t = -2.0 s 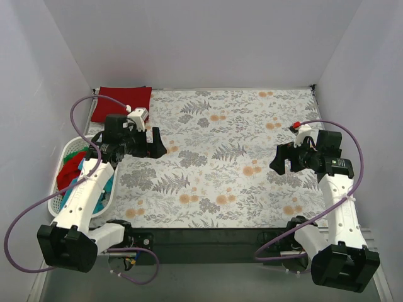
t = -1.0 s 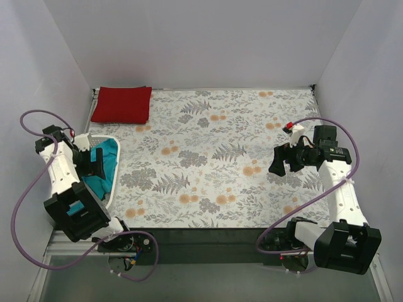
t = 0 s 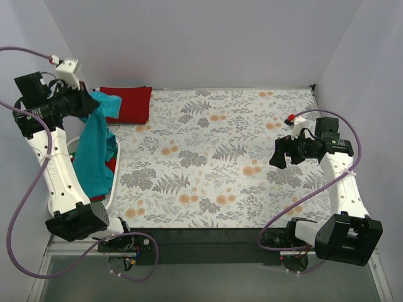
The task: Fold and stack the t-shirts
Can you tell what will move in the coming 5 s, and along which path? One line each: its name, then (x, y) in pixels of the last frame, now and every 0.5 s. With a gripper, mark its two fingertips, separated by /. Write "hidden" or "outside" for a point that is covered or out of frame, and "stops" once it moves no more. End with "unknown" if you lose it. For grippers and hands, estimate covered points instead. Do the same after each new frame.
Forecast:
teal t-shirt: (96, 150) (160, 112) (199, 128) (201, 142) (201, 142) (202, 142) (208, 147) (211, 166) (208, 170) stops
robot's left gripper: (97, 102)/(99, 103) (154, 57)/(155, 58) (162, 90)/(169, 93) (144, 141)/(156, 144) (169, 137)/(182, 143) (184, 136)/(191, 139) (168, 146)/(168, 147) (147, 183)/(150, 193) (177, 137)/(187, 140) (196, 134)/(205, 136) (193, 126)/(193, 126)
robot's right gripper: (270, 162)/(286, 154) (269, 159)/(285, 152) (270, 160)/(285, 152) (257, 171)/(270, 162) (241, 161)/(254, 153) (244, 153)/(245, 152) (261, 132)/(261, 132) (266, 132)/(266, 132) (267, 148)/(267, 148) (267, 152)/(267, 152) (270, 148)/(270, 148)

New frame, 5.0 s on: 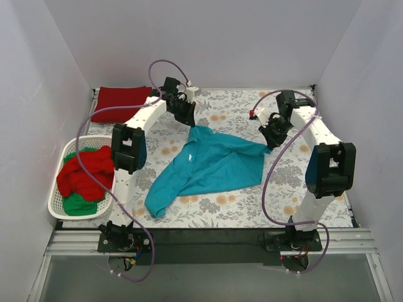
teal t-shirt: (207, 168) (199, 177) (199, 177) (199, 177) (199, 177) (199, 175) (199, 175) (195, 169) (187, 157) stops
robot's left gripper: (194, 125)/(195, 126) (157, 177)/(159, 182) (154, 144)/(159, 145) (156, 143)/(162, 144) (164, 153)/(169, 155) (161, 144)/(165, 145) (162, 143)/(169, 145) (153, 119)/(154, 119) (148, 116)/(149, 117) stops
robot's right gripper: (269, 148)/(269, 148) (265, 183)/(268, 175) (267, 169)/(270, 163) (266, 181)/(269, 178) (267, 177)/(267, 177) (267, 164)/(267, 164) (267, 165)/(267, 165) (262, 158)/(265, 154) (258, 149)/(263, 144) (231, 149)/(235, 143) (229, 153)/(234, 146)

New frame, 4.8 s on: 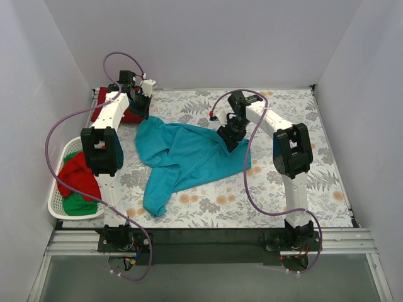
teal t-shirt: (187, 157) (187, 157) (187, 157) (187, 157) (187, 157) (187, 157) (187, 157) (200, 132) (211, 105) (216, 114) (219, 152)
robot's left gripper: (147, 118)/(148, 118) (147, 118)/(148, 119) (147, 118)/(148, 119) (147, 118)/(148, 118) (147, 118)/(148, 118) (147, 118)/(148, 118) (147, 118)/(148, 118) (148, 89)/(149, 89) (133, 59)/(134, 59) (104, 68)/(106, 69) (103, 80)/(105, 82)
robot's right gripper: (230, 151)/(234, 145) (227, 153)/(232, 147) (228, 153)/(230, 149) (229, 152)/(230, 151) (231, 145)/(232, 144) (231, 148)/(232, 146) (232, 148)/(232, 148) (261, 108)/(261, 108) (286, 81)/(286, 81) (333, 81)/(333, 81) (334, 79)/(334, 79)

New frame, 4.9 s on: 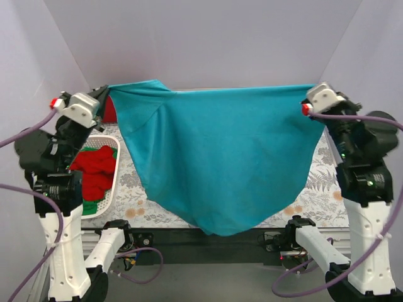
teal t-shirt: (219, 151) (222, 157) (225, 159) (219, 114) (221, 128) (222, 170) (222, 184) (221, 176) (221, 172) stops
robot's left gripper: (107, 84)/(109, 85) (147, 112)/(148, 113) (160, 104)/(161, 105) (135, 74)/(137, 74) (102, 98)/(105, 99) (113, 106)/(115, 107) (152, 130)/(153, 130) (162, 116)/(163, 117) (167, 115)/(168, 115) (179, 114)/(179, 115) (170, 121)/(171, 122)
robot's right gripper: (327, 84)/(327, 84) (283, 118)/(283, 118) (283, 98)/(283, 98) (310, 75)/(310, 75) (343, 94)/(343, 94) (333, 93)/(333, 93) (286, 125)/(286, 125) (276, 119)/(276, 119) (276, 112)/(276, 112) (275, 116)/(275, 116) (274, 116)/(274, 116)

